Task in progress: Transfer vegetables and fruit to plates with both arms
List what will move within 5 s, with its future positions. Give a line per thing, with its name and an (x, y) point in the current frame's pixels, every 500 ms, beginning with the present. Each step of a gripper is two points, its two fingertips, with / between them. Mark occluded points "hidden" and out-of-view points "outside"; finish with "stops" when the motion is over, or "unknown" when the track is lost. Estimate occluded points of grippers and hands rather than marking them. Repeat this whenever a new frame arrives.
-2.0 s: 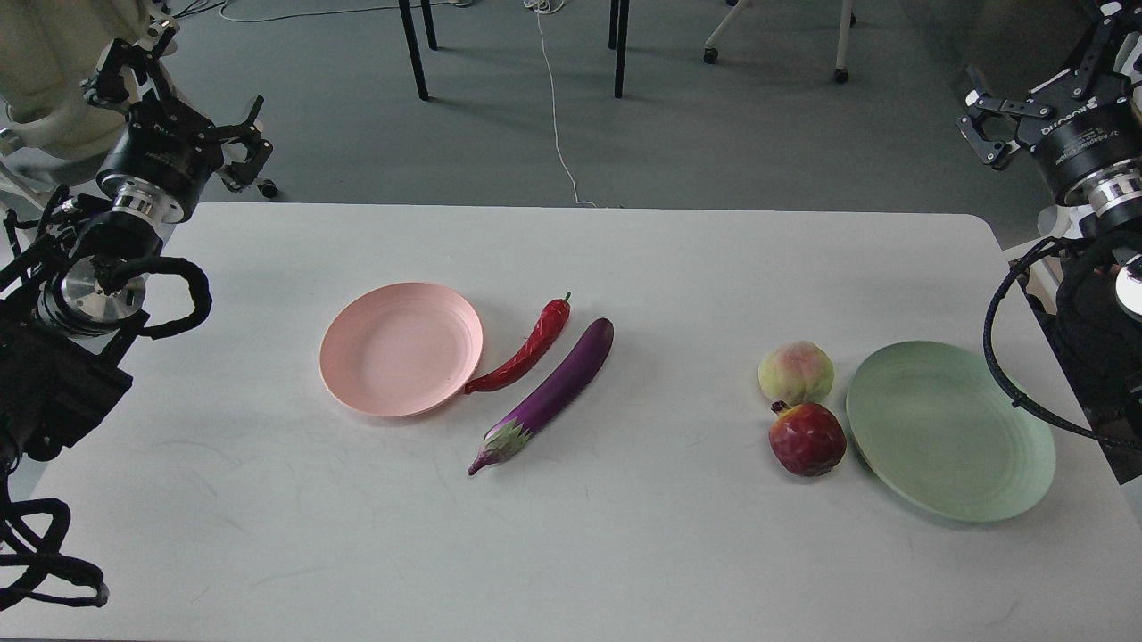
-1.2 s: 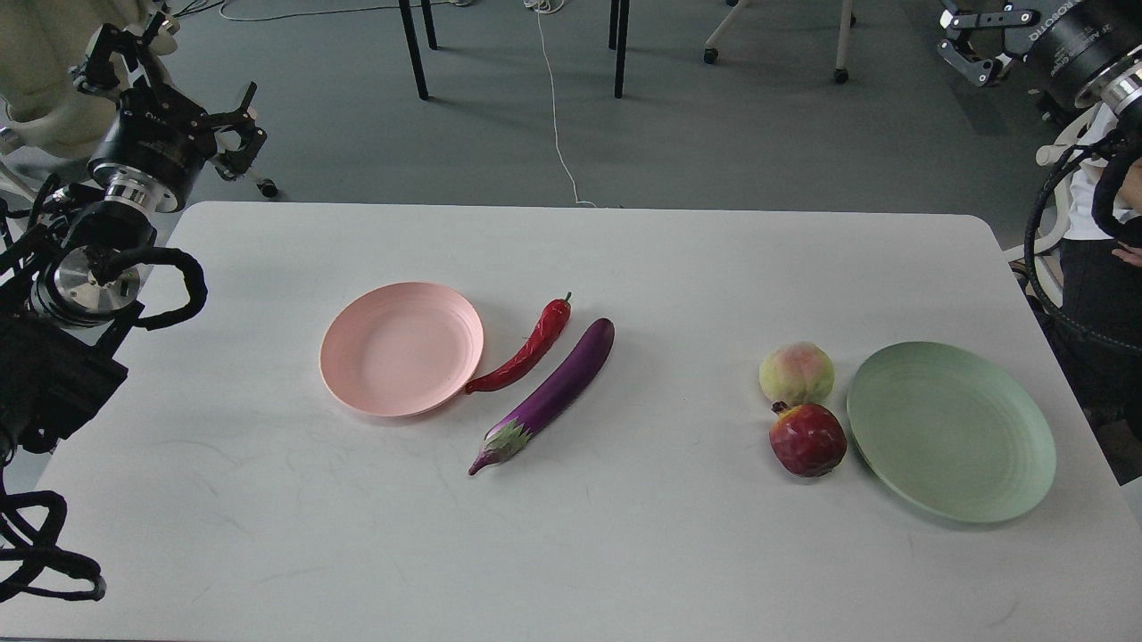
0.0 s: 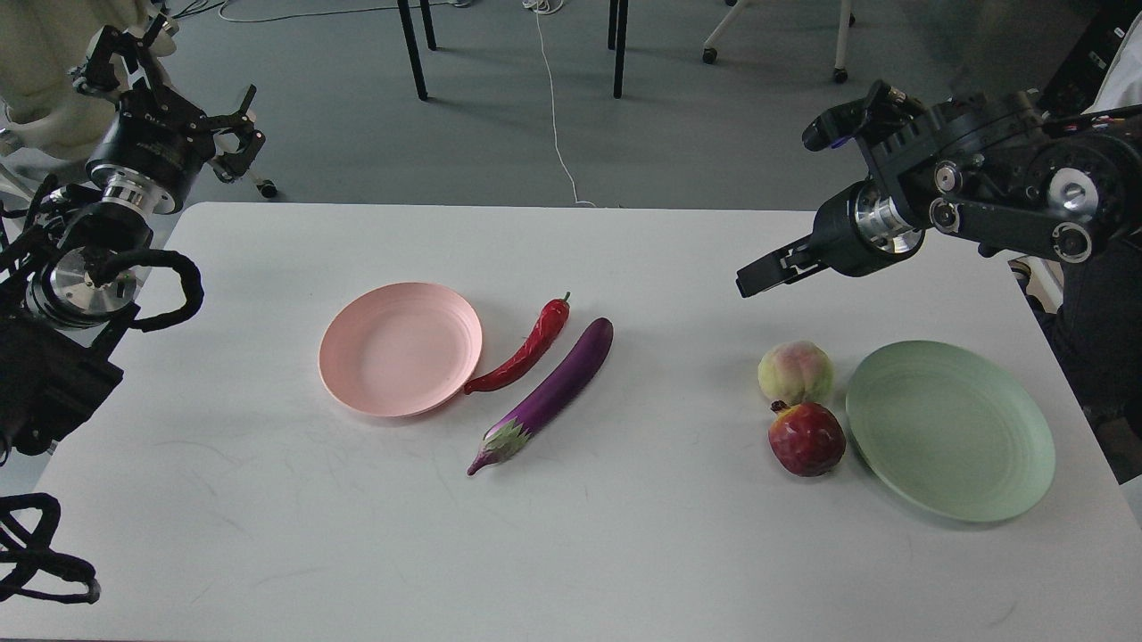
yellow-green peach: (796, 374) (796, 374) (806, 371) (890, 330) (978, 388) (1004, 408) stops
red pomegranate: (807, 439) (807, 439) (807, 439) (807, 439) (807, 439) (807, 439) (807, 439) (807, 439) (807, 439) (817, 429) (878, 386)
robot's left gripper: (156, 19)/(243, 80) (152, 19)/(239, 80) (150, 19)/(238, 80) (151, 16)/(239, 78) (163, 8)/(251, 71) (164, 9)/(251, 72) (165, 9)/(252, 72) (149, 4)/(238, 68) (137, 3)/(227, 67) (128, 1)/(219, 66) outside/(218, 65)
robot's right gripper: (738, 296)/(801, 274) (757, 361)/(816, 338) (776, 378)/(814, 362) (873, 322)/(916, 312) (971, 399)/(1026, 392) (958, 398)/(1030, 389) (850, 331)/(914, 316) (722, 404)/(772, 366) (779, 442)/(825, 398) (781, 460)/(808, 435) (861, 402)/(894, 379)

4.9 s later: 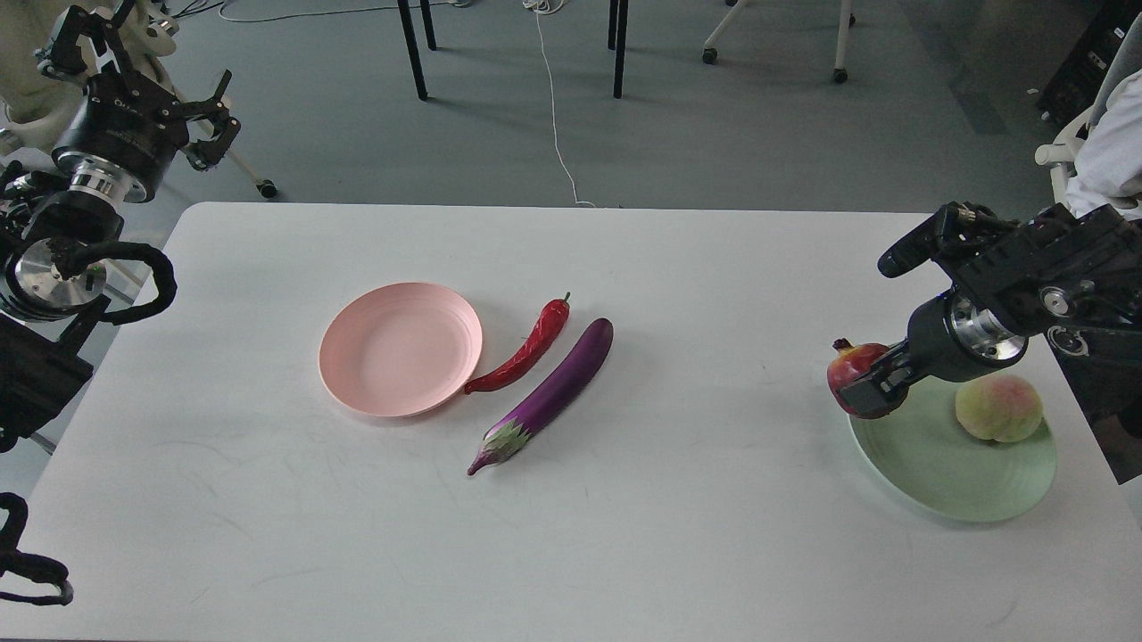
red pomegranate: (867, 380) (931, 417) (927, 422) stops
purple eggplant: (548, 396) (548, 396) (548, 396) (548, 396) (548, 396) (548, 396) (548, 396) (555, 396) (494, 329) (401, 335) (408, 351)
robot's left gripper: outside/(217, 65) outside/(210, 54) outside/(242, 31) outside/(423, 67) (591, 297)/(535, 269) (586, 396)/(543, 347) (583, 410)/(555, 377) (574, 403)/(566, 393) (522, 323)/(513, 316) (410, 325)/(383, 311) (420, 327)/(373, 303)
robot's right gripper: (841, 397)/(873, 373) (896, 437)/(953, 403) (874, 335)/(939, 318) (827, 158)/(852, 213) (944, 74)/(895, 152) (1030, 134)/(960, 198) (1041, 119)/(966, 184) (1046, 117)/(970, 182) (1091, 103)/(1009, 170) (1107, 99)/(1023, 166) (1098, 115)/(1017, 181)

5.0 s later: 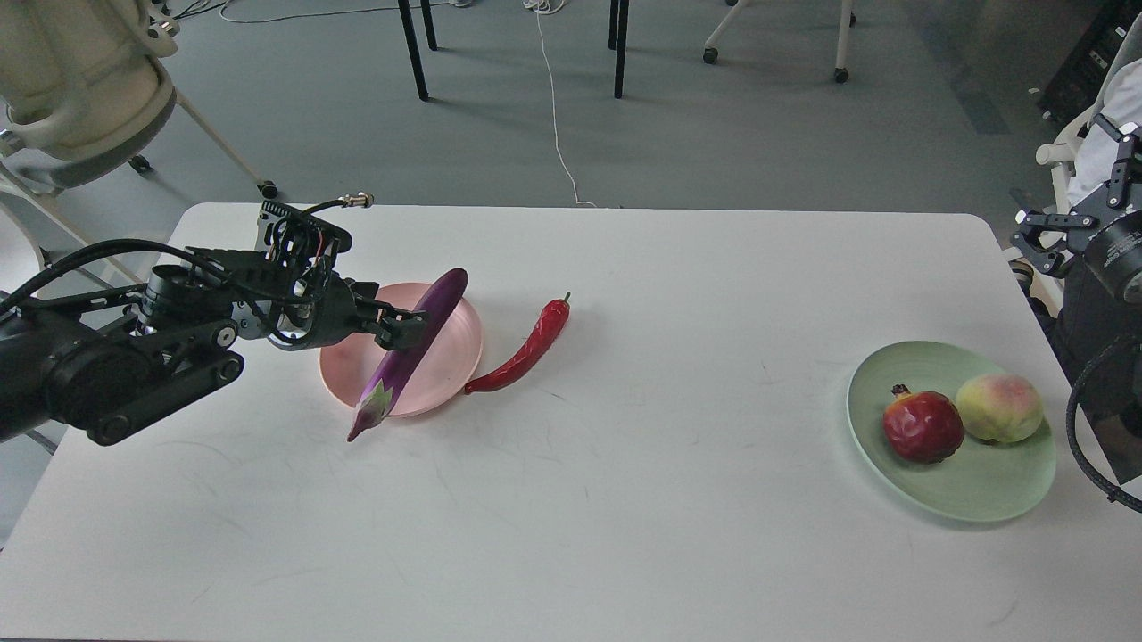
red chili pepper: (526, 351) (526, 351) (526, 351) (528, 351) (540, 350) (497, 303) (444, 319) (436, 351) stops
robot's left gripper: (421, 324)/(373, 300) (586, 306)/(541, 274) (573, 354)/(534, 324) (561, 352)/(539, 335) (552, 347)/(547, 344) (542, 298)/(536, 294) (443, 324)/(428, 316) (461, 331)/(411, 306) (435, 90)/(397, 142) outside/(348, 48) (233, 40)/(319, 84)
robot's right gripper: (1099, 116)/(1017, 182) (1111, 138)/(1031, 202) (1116, 134)/(1034, 199) (1116, 132)/(1033, 196) (1114, 133)/(1031, 197) (1114, 131)/(1032, 195) (1109, 132)/(1026, 195) (1111, 131)/(1028, 195) outside/(1053, 164) outside/(1100, 99) (1108, 82)/(1005, 122)

